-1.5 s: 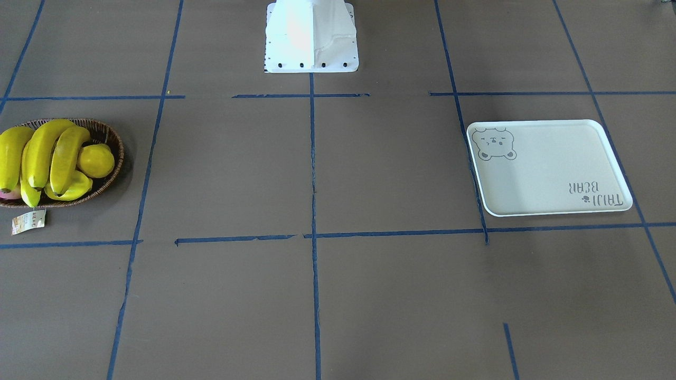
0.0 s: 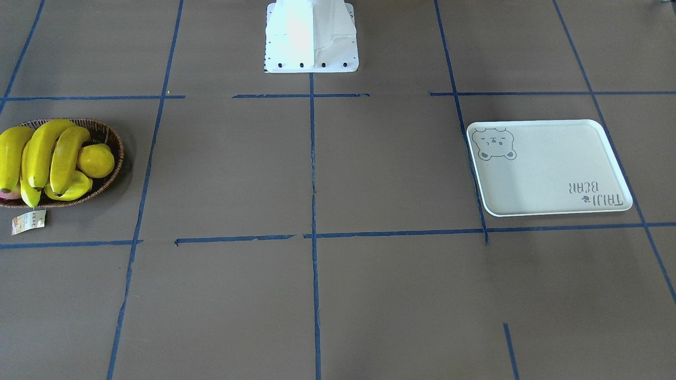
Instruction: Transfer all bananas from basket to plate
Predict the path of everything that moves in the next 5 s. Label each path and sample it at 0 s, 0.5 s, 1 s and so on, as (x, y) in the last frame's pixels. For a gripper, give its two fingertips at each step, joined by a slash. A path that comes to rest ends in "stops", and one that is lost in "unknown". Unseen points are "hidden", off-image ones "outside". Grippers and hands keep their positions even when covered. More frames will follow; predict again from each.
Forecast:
yellow banana: (12, 155) (12, 155) (12, 155) (12, 155) (10, 154) (5, 152) hidden hidden hidden hidden (253, 129)
robot's left gripper: outside outside outside outside outside outside outside outside (673, 166)/(638, 166) (528, 185)/(500, 182) (418, 149)/(390, 141)
robot's right gripper: outside outside (13, 138)/outside (30, 137)/outside (28, 136)/outside (20, 138)/(4, 140) outside outside (36, 158)/(16, 163) (161, 138)/(144, 143) (259, 106)/(243, 113)

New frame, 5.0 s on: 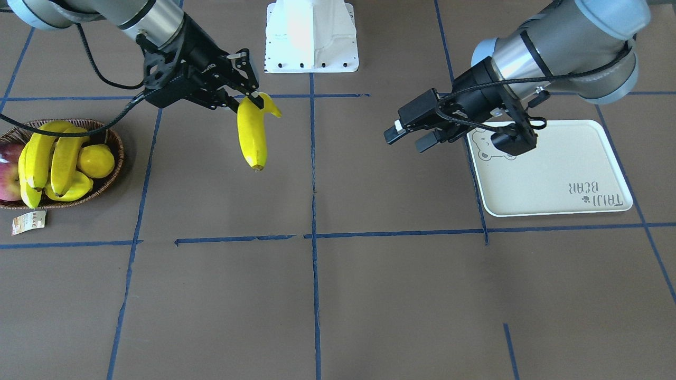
yellow banana: (253, 129) (278, 119) (303, 110) (315, 113) (324, 120) (332, 127) (416, 151) (529, 181) (570, 169) (593, 165) (585, 171)
robot's left gripper: (416, 148)/(388, 140) (358, 132)/(326, 119) (330, 125)/(296, 109) (321, 120)/(290, 105) (311, 117)/(298, 111) (320, 126)/(307, 121) (411, 182)/(399, 181) (532, 194)/(520, 195) (592, 179)/(580, 181) (602, 173)/(590, 176) (597, 171)/(575, 176)
robot's right gripper: (261, 105)/(245, 113) (300, 88)/(284, 98) (312, 82)/(296, 92) (315, 80)/(299, 90) (316, 78)/(299, 89) (324, 60)/(286, 85) (302, 46)/(265, 72) (274, 56)/(237, 78) (252, 82)/(214, 98) (249, 89)/(211, 104) (242, 93)/(204, 107)

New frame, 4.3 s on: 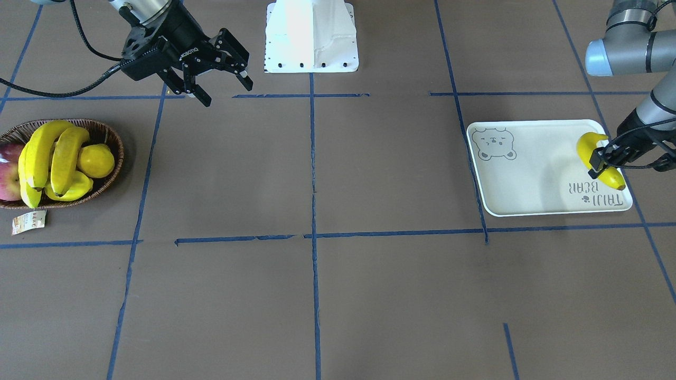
yellow banana: (597, 161) (586, 170) stops
robot's left gripper: (603, 173)/(590, 176) (597, 172)/(580, 176) (596, 166)/(565, 171) (591, 157)/(558, 160) (581, 156)/(547, 160) (573, 156)/(539, 160) stops
robot's right gripper: (250, 88)/(212, 103) (247, 91)/(209, 105) (205, 106)/(166, 117) (116, 111)/(74, 120) (80, 127)/(37, 135) (59, 128)/(16, 136) (54, 132)/(12, 138) (52, 136)/(16, 141) (51, 139)/(19, 144) (54, 140)/(22, 145) (54, 142)/(28, 146)

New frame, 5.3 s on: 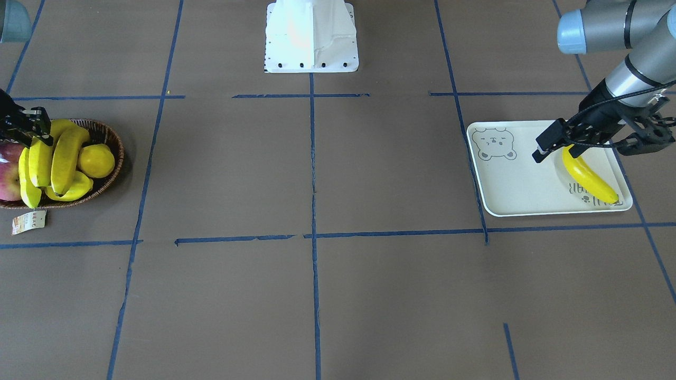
curved yellow banana: (43, 149) (26, 137) (70, 135) (122, 133) (189, 126) (267, 110) (296, 102) (299, 101) (317, 108) (352, 125) (386, 142)
robot's left gripper: (569, 156)/(536, 160) (569, 156)/(536, 160) (569, 156)/(535, 160) (547, 158)/(514, 161) (461, 145)/(430, 143) (384, 115)/(351, 102) (345, 112)/(310, 98) (319, 111)/(283, 96) (309, 114)/(279, 102) (301, 115)/(288, 111) (347, 148)/(335, 147)
robot's right gripper: (52, 143)/(35, 145) (35, 133)/(17, 135) outside (60, 122)/(43, 129) (204, 116)/(188, 123) (272, 99)/(257, 108) (300, 89)/(284, 98) (304, 86)/(289, 95) (305, 84)/(290, 93) (308, 71)/(278, 91) (291, 56)/(255, 81)

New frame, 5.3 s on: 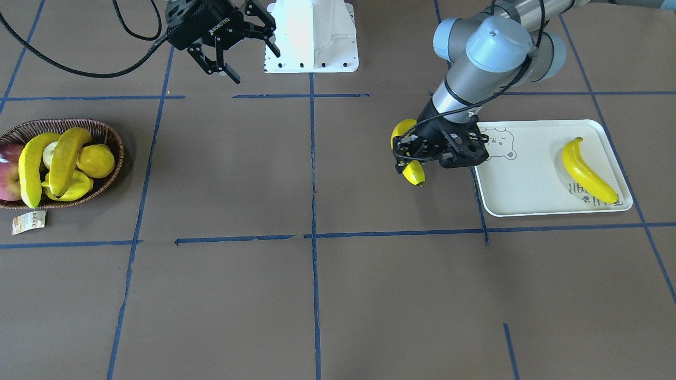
curved yellow banana: (407, 152) (477, 155) (531, 159) (548, 164) (559, 168) stops
darker yellow banana: (67, 157) (67, 157) (67, 157) (67, 157) (67, 157) (67, 157) (67, 157) (66, 157) (63, 153) (63, 149) (95, 136)
robot's left gripper: (407, 169)/(396, 170) (500, 180)/(489, 184) (540, 173)/(530, 177) (560, 172)/(549, 176) (574, 169)/(543, 178) (551, 159)/(514, 167) (513, 153)/(476, 162) (500, 153)/(463, 162) (494, 152)/(458, 161) (492, 152)/(456, 160) (484, 150)/(447, 158)
robot's right gripper: (278, 56)/(242, 80) (267, 64)/(231, 86) (263, 69)/(226, 91) (262, 70)/(225, 92) (237, 83)/(198, 102) (132, 109)/(92, 121) (93, 136)/(50, 141) (92, 142)/(49, 144) (87, 143)/(54, 144) (74, 132)/(56, 134) (83, 112)/(65, 117)

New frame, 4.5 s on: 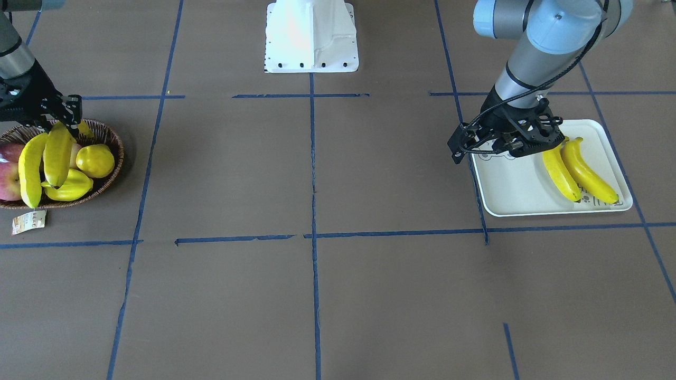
darker yellow banana: (60, 150) (92, 137) (192, 127) (276, 120) (297, 112) (313, 106) (314, 103) (344, 124) (408, 145) (486, 148) (545, 151)
robot's left gripper: (493, 152)/(456, 160) (486, 150)/(449, 159) (432, 149)/(398, 150) (371, 133)/(340, 125) (327, 126)/(295, 118) (318, 126)/(289, 120) (308, 125)/(296, 122) (331, 147)/(319, 145) (436, 189)/(425, 192) (532, 182)/(522, 186) (555, 174)/(540, 181)
robot's right gripper: (76, 135)/(58, 136) (78, 112)/(60, 117) (212, 111)/(196, 118) (305, 95)/(289, 102) (320, 86)/(305, 94) (322, 84)/(306, 92) (324, 79)/(302, 91) (320, 57)/(284, 79) (293, 56)/(257, 77) (257, 83)/(219, 99) (221, 104)/(182, 115)

